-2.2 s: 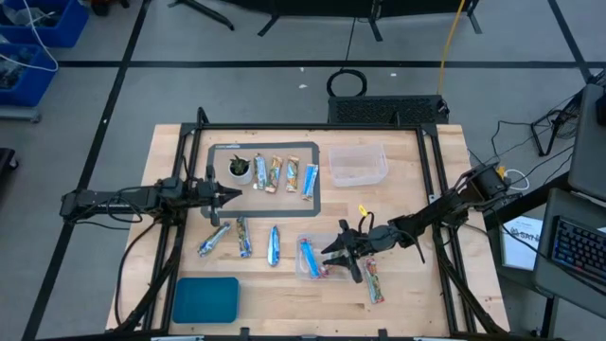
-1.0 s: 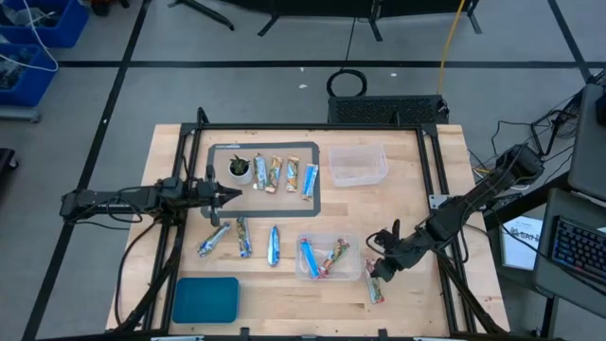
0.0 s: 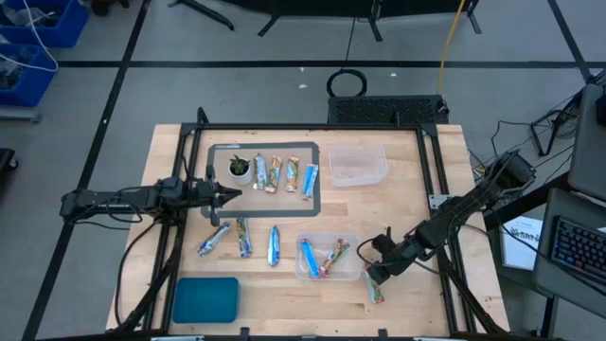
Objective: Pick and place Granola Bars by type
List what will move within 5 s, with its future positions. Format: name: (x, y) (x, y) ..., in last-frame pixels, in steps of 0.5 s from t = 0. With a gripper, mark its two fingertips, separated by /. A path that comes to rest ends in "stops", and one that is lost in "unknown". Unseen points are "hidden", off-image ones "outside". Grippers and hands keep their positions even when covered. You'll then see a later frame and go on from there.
green and red granola bar: (373, 281) (372, 282) (372, 282) (372, 283) (372, 284) (371, 285) (372, 286) (372, 284) (374, 280) (381, 261) (381, 244)
robot's right gripper: (373, 279)/(377, 276) (372, 279)/(376, 276) (371, 279)/(375, 275) (369, 277)/(373, 273) (366, 281)/(370, 277) (367, 279)/(369, 276) (369, 277)/(369, 277) (373, 273)/(373, 273) (381, 266)/(381, 266) (383, 250)/(383, 250) (379, 235)/(379, 235)

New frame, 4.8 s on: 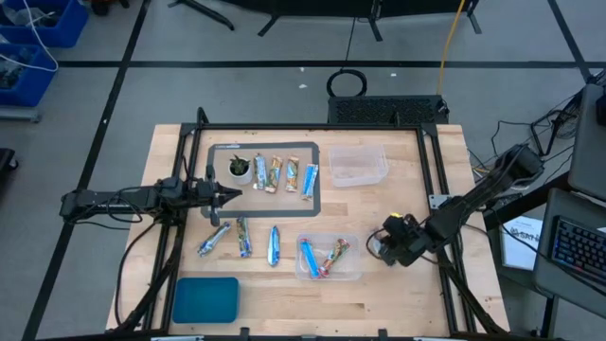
green and red granola bar: (385, 250) (376, 236) (365, 222) (361, 220) (364, 206) (362, 213) (359, 227) (357, 240) (344, 254) (335, 262) (334, 259)
robot's right gripper: (381, 239)/(381, 239) (376, 228)/(376, 228) (368, 215)/(368, 215) (364, 212)/(364, 212) (369, 197)/(369, 197) (373, 192)/(373, 192) (373, 218)/(373, 218) (363, 234)/(363, 234) (342, 260)/(342, 260) (333, 257)/(333, 257) (334, 251)/(334, 251)

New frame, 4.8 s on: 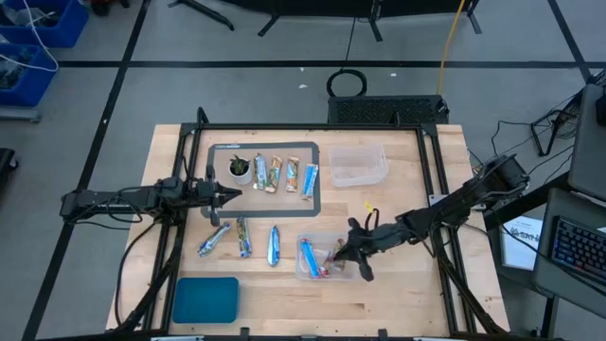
green and red granola bar: (335, 261) (333, 255) (332, 249) (339, 259) (340, 260) (340, 260) (342, 258) stops
robot's right gripper: (333, 257)/(333, 257) (333, 243)/(333, 243) (329, 242)/(329, 242) (335, 256)/(335, 256) (338, 255)/(338, 255) (338, 254)/(338, 253) (334, 247)/(336, 240) (327, 245)/(326, 236) (347, 219)/(348, 210) (366, 185)/(370, 178) (376, 170)/(380, 164)

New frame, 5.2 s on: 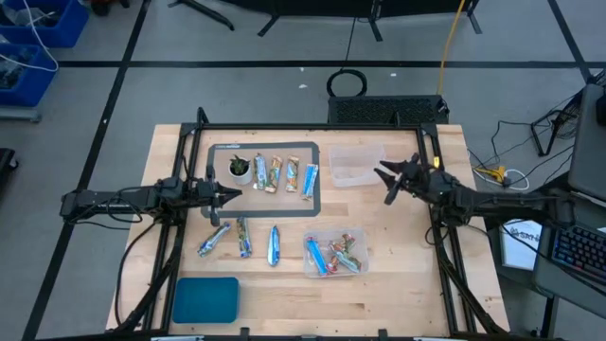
robot's left gripper: (242, 192)/(242, 193) (239, 186)/(240, 187) (240, 186)/(240, 187) (242, 189)/(242, 191) (242, 190)/(242, 192) (242, 192)/(242, 193) (238, 205)/(238, 206) (225, 220)/(225, 222) (225, 217)/(228, 223) (223, 223)/(227, 231) (222, 222)/(226, 230)
robot's right gripper: (376, 168)/(380, 162) (378, 167)/(382, 161) (379, 168)/(383, 162) (382, 171)/(385, 164) (380, 180)/(382, 174) stops

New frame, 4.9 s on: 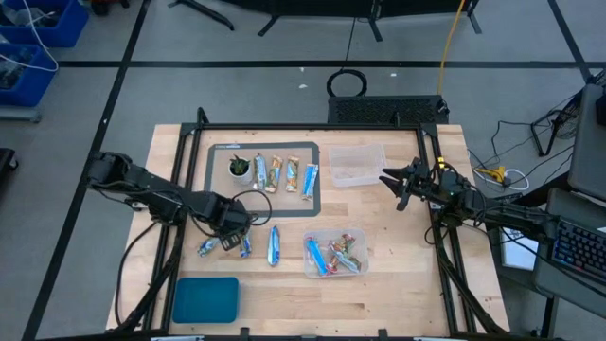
blue and silver granola bar: (214, 239) (214, 239) (214, 243) (220, 240) (219, 255) (214, 292) (208, 307) (205, 303) stops
robot's left gripper: (222, 222)/(226, 230) (221, 222)/(225, 230) (222, 229)/(222, 230) (228, 225)/(229, 226) (237, 243)/(237, 245) (228, 283)/(228, 284) (220, 295)/(220, 296) stops

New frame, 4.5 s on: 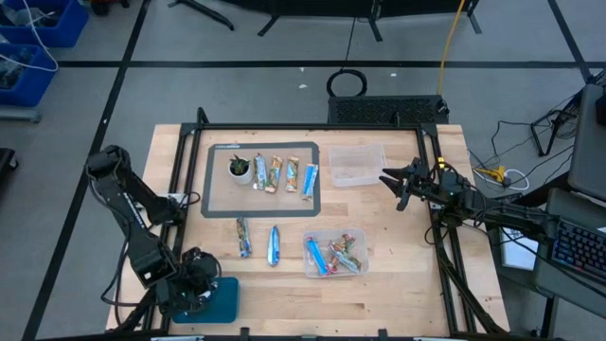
robot's left gripper: (214, 288)/(215, 289) (217, 291)/(217, 292) (218, 290)/(218, 292) (221, 285)/(223, 292) (237, 258)/(239, 267) (237, 221)/(243, 227) (234, 219)/(240, 223) (241, 225)/(247, 229) (239, 226)/(246, 230) (239, 230)/(242, 232) (243, 226)/(243, 226)

